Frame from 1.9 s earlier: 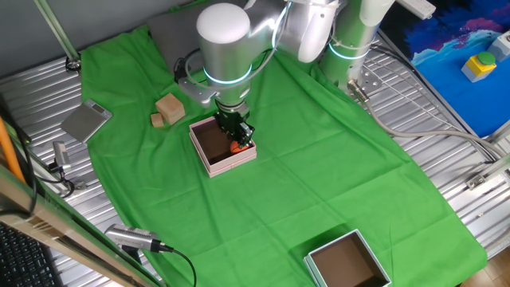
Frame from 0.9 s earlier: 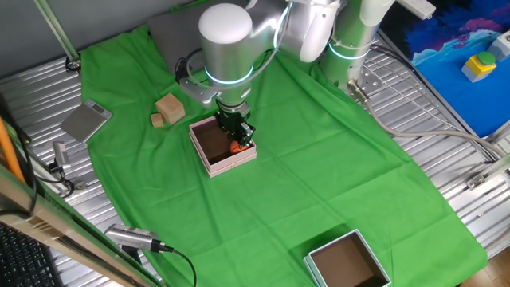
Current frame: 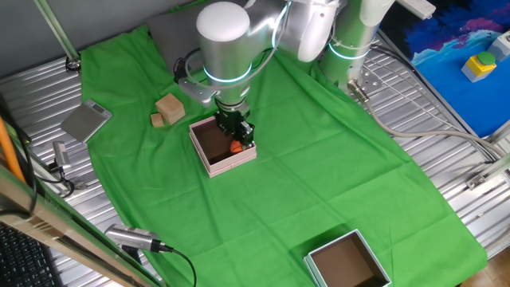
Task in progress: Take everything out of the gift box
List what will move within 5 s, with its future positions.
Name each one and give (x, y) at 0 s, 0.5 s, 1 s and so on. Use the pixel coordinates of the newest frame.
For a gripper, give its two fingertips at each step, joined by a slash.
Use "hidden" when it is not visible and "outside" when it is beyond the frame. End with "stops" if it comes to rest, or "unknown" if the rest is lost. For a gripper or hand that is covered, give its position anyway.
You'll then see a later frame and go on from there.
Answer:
gripper: (241, 145)/(230, 137) (243, 147)/(228, 136) (243, 148)/(227, 137) (241, 148)/(227, 139) (236, 144)/(226, 138) (230, 140)/(220, 134) (225, 139)/(214, 132) (233, 139)/(219, 130) (239, 142)/(224, 133) (242, 145)/(228, 136) (243, 146)/(229, 137)

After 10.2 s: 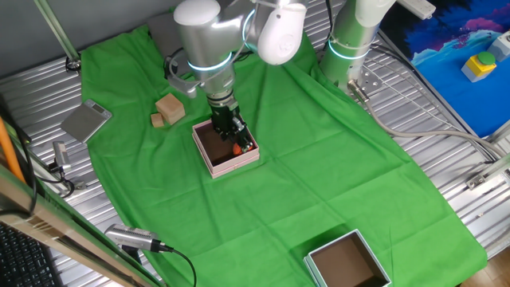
small orange basketball: (243, 147) (243, 147) (241, 146) (239, 144) (235, 142) (236, 140) (240, 144) (241, 145) (241, 145) (237, 144) (232, 142)
gripper: (244, 150)/(225, 139) (244, 151)/(226, 140) (242, 152)/(223, 142) (241, 148)/(220, 138) (236, 142)/(215, 132) (229, 138)/(212, 130) (236, 138)/(215, 128) (243, 142)/(222, 131) (243, 144)/(222, 133) (238, 143)/(219, 135) (219, 134)/(200, 128)

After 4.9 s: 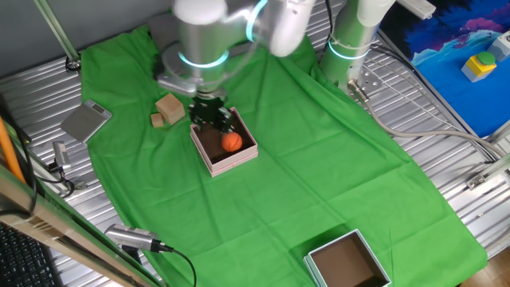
small orange basketball: (232, 142) (234, 141) (236, 140) (237, 140) (237, 140) (236, 140) (235, 139) (232, 137) (219, 133) (203, 129) (188, 124)
gripper: (221, 135)/(203, 129) (222, 133)/(202, 128) (241, 135)/(219, 128) (246, 142)/(225, 132) (245, 144)/(224, 134) (245, 144)/(224, 134) (241, 143)/(227, 134) (239, 141)/(226, 133) (231, 137)/(217, 129) (214, 130)/(200, 123) (198, 126)/(183, 121)

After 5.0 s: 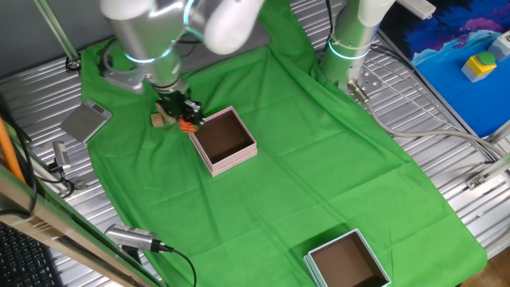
small orange basketball: (188, 124) (185, 122) (180, 118) (178, 117) (175, 109) (158, 92) (154, 87) (151, 87) (150, 92) (152, 95) (149, 98)
gripper: (196, 126)/(182, 121) (187, 119)/(172, 115) (187, 118)/(172, 115) (186, 119)/(172, 115) (182, 113)/(169, 106) (165, 95)/(152, 91) (160, 88)/(146, 86) (159, 89)/(145, 87) (160, 92)/(143, 90) (163, 90)/(140, 87) (164, 100)/(147, 96)

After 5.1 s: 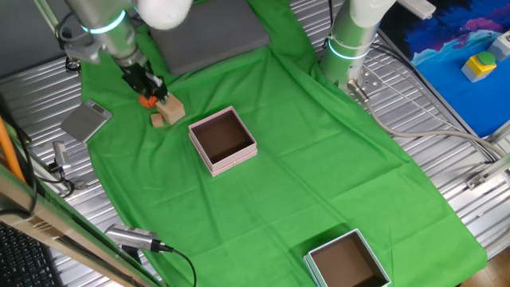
gripper: (164, 100)/(147, 96) (171, 119)/(162, 115) (174, 118)/(174, 118) (173, 119)/(173, 119) (173, 119)/(173, 119) (174, 118)/(174, 118) (170, 119)/(170, 119) (154, 121)/(154, 121) (150, 121)/(150, 121) (149, 121)/(149, 121) (141, 126)/(141, 126)

